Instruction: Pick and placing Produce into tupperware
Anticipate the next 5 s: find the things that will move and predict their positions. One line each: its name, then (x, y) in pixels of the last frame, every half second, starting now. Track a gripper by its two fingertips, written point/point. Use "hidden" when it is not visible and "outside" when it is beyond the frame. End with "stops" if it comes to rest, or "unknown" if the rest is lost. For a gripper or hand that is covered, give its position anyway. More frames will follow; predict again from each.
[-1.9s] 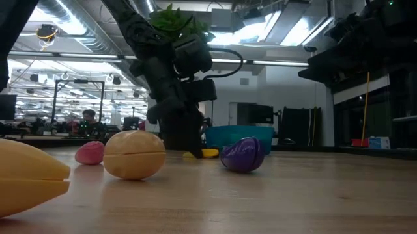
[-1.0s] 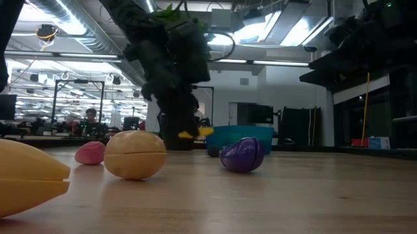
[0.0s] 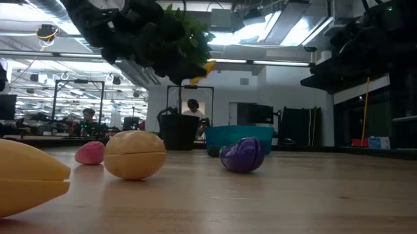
small yellow toy banana: (203, 72) (204, 69) (206, 66) (215, 78) (226, 93) (231, 104) (232, 112) (232, 117) hidden hidden hidden
robot's left gripper: (205, 76)/(205, 75) (206, 56)/(206, 55) (209, 65)/(209, 65) (208, 69)/(208, 69) (219, 88)/(219, 88) (237, 109)/(238, 109) (230, 111)/(230, 111) (234, 117)/(234, 117) (231, 119)/(232, 119) (231, 117)/(236, 118) (238, 108)/(244, 111)

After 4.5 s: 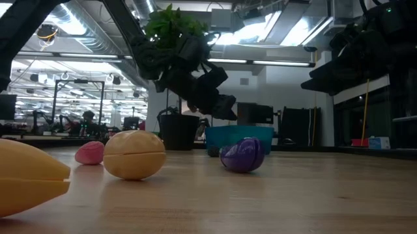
robot's left gripper: (231, 117)/(236, 118) (238, 108)/(244, 111) (231, 96)/(234, 98) (183, 74)/(182, 73) (147, 69)/(145, 68) (127, 82)/(125, 81) (124, 88)/(123, 87) (121, 94)/(121, 94) (122, 95)/(119, 94) (121, 98)/(118, 97) (120, 101)/(116, 100)
robot's right gripper: (309, 76)/(301, 87) (310, 79)/(302, 89) (310, 79)/(302, 90) (308, 74)/(302, 90) (297, 64)/(288, 81) (261, 78)/(254, 88) (238, 99)/(233, 105) (231, 105)/(228, 109) (214, 132)/(213, 130) (211, 148)/(212, 144) (206, 149)/(207, 145)

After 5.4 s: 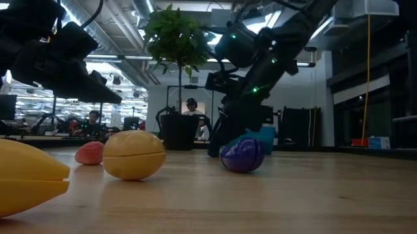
dark toy berry: (214, 151) (214, 151) (214, 151) (215, 152) (215, 152) (222, 120) (218, 110) (231, 92) (267, 70) (294, 62) (293, 69)
robot's right gripper: (211, 148)/(211, 141) (217, 150)/(216, 143) (215, 159)/(215, 151) (215, 159)/(214, 153) (216, 157)/(216, 155) (222, 125)/(221, 124) (217, 114)/(217, 114) (230, 95)/(231, 96) (263, 71)/(262, 73) (289, 62)/(287, 65) (287, 69)/(287, 72)

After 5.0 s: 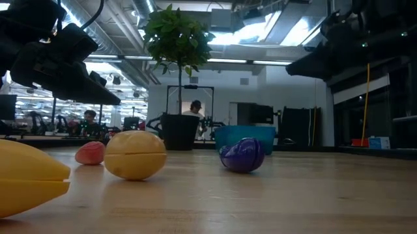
dark toy berry: (293, 69) (293, 70) (271, 82) (253, 95) (250, 103) (238, 119) (232, 124) (231, 124) hidden hidden hidden
robot's left gripper: (118, 103)/(116, 102) (118, 103)/(117, 102) (118, 103)/(117, 102) (118, 104)/(116, 103) (119, 104)/(115, 103) (118, 105)/(115, 104) (118, 105)/(116, 104) (121, 106)/(119, 105) (122, 106)/(119, 105) (124, 102)/(121, 101) (126, 82)/(125, 81)
robot's right gripper: (287, 69)/(287, 72) (287, 70)/(287, 73) (269, 82)/(271, 84) (249, 97)/(250, 98) (247, 103)/(248, 104) (235, 122)/(236, 122) (228, 127)/(229, 127) (226, 126)/(228, 126) (223, 123)/(226, 124) (224, 108)/(228, 111) (235, 88)/(238, 92)

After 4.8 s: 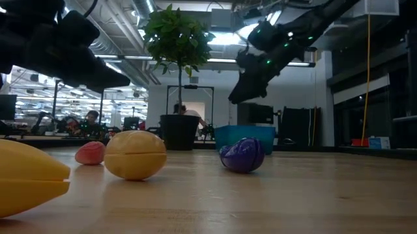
robot's left gripper: (129, 83)/(127, 82) (126, 77)/(125, 76) (128, 74)/(113, 63) (87, 110)/(57, 101) (31, 65)/outside outside outside outside outside outside outside
robot's right gripper: (230, 100)/(233, 103) (251, 83)/(251, 89) (252, 71)/(250, 78) (254, 58)/(251, 69) (261, 36)/(256, 50) (274, 14)/(265, 32) (280, 3)/(270, 23) stops

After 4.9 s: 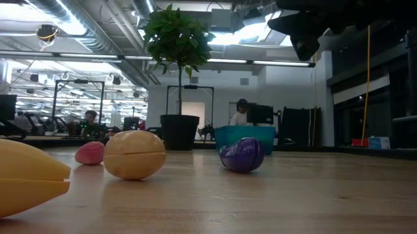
robot's right gripper: (278, 5)/(269, 25) (278, 5)/(269, 25) (278, 5)/(269, 25) (270, 34)/(263, 51) (264, 30)/(258, 47) (264, 30)/(258, 47) (264, 30)/(258, 47) (264, 30)/(258, 47) (265, 30)/(258, 47) (264, 29)/(257, 45) (275, 4)/(263, 23)

